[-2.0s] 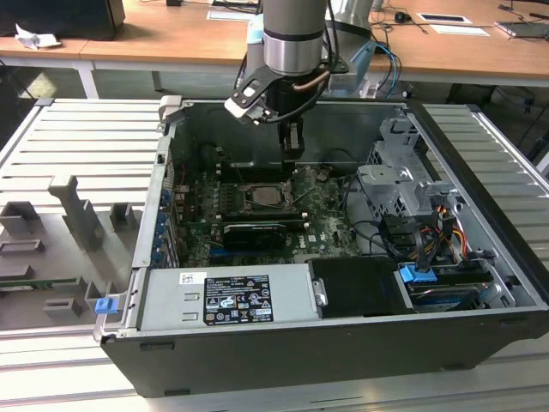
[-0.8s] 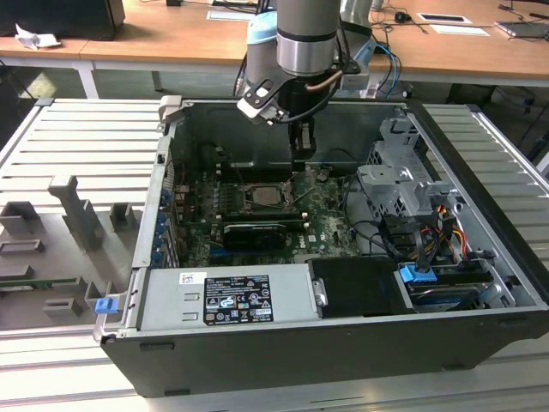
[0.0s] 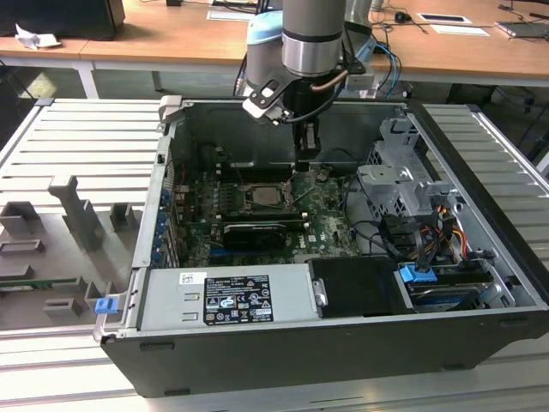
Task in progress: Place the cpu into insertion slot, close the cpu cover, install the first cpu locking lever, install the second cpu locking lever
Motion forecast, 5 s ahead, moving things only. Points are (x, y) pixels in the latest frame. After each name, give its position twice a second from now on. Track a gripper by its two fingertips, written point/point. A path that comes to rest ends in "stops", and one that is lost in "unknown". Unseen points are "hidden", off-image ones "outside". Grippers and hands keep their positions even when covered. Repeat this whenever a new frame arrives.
gripper: (301, 173)/(301, 173) (305, 173)/(305, 173) (309, 173)/(309, 173) (311, 174)/(311, 173) (313, 174)/(313, 173) (320, 174)/(320, 174) (324, 176)/(323, 176) (323, 179)/(322, 179) (321, 179)/(321, 179) (316, 180)/(316, 179) (310, 180)/(310, 180)

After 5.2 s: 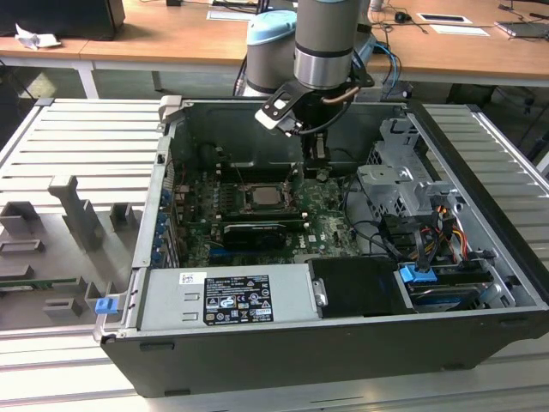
metal CPU socket cover: (292, 182) (287, 181) (274, 191) (268, 195) stops
gripper: (307, 180)/(307, 180) (299, 180)/(298, 180) (290, 181)/(290, 180) (286, 185)/(285, 184) (281, 187)/(281, 187) (277, 188)/(277, 187) (270, 188)/(270, 188) (267, 188)/(267, 188) (265, 187)/(265, 187) (265, 185)/(265, 185) (265, 177)/(265, 177)

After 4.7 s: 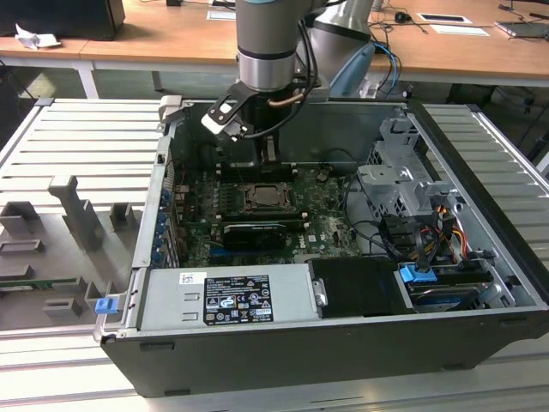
gripper: (265, 183)/(265, 183) (266, 174)/(266, 174) (266, 172)/(266, 171) stops

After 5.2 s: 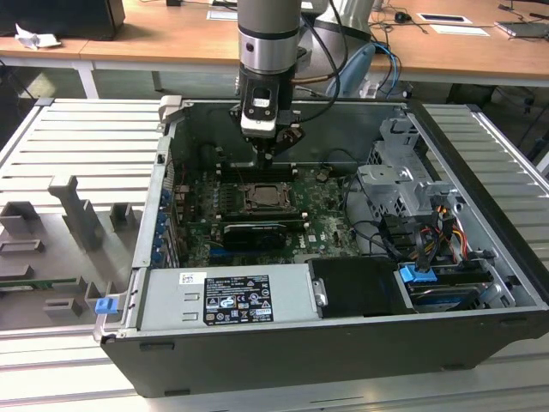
gripper: (264, 170)/(264, 170) (264, 170)/(263, 170) (263, 170)/(263, 169) (263, 169)/(263, 169) (262, 169)/(262, 169) (262, 169)/(261, 169) (262, 169)/(261, 169) (262, 169)/(261, 169) (257, 169)/(257, 169) (245, 171)/(245, 171) (238, 173)/(238, 173)

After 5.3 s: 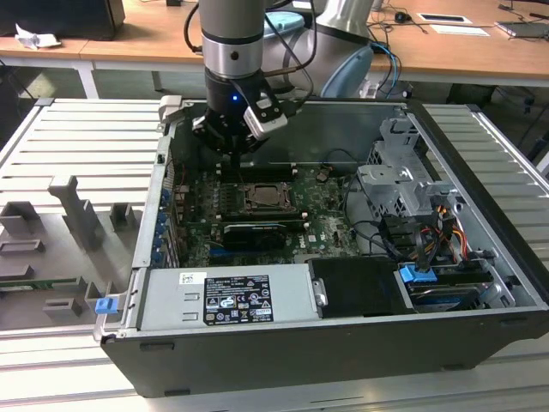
metal CPU locking lever: (240, 176) (240, 176) (240, 176) (240, 176) (241, 176) (241, 175) (241, 175) (242, 174) (246, 175) (250, 175) (255, 175)
gripper: (235, 173)/(235, 173) (230, 173)/(230, 173) (226, 173)/(225, 173) (224, 171)/(224, 171) (224, 166)/(224, 166) (225, 165)/(224, 165) (226, 165)/(226, 165) (230, 165)/(229, 165) (234, 165)/(233, 165) (238, 165)/(238, 165) (243, 165)/(242, 165)

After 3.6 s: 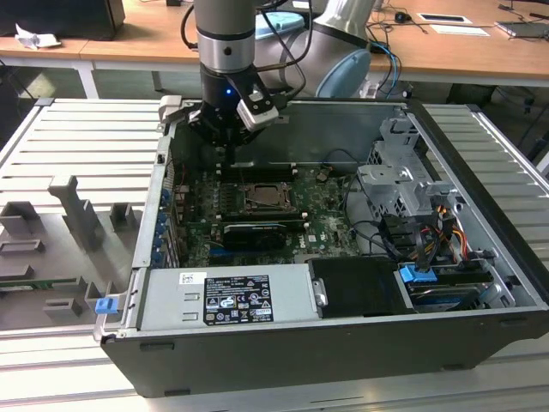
metal CPU locking lever: (242, 174) (247, 175) (251, 175) (256, 175) (261, 176) stops
gripper: (231, 165)/(230, 165) (234, 165)/(234, 165) (239, 164)/(239, 165) (244, 165)/(243, 165) (249, 165)/(248, 165) (253, 162)/(253, 162) (254, 164)/(254, 164) (255, 168)/(254, 168) (255, 169)/(255, 169) (256, 170)/(256, 170) (260, 171)/(259, 171)

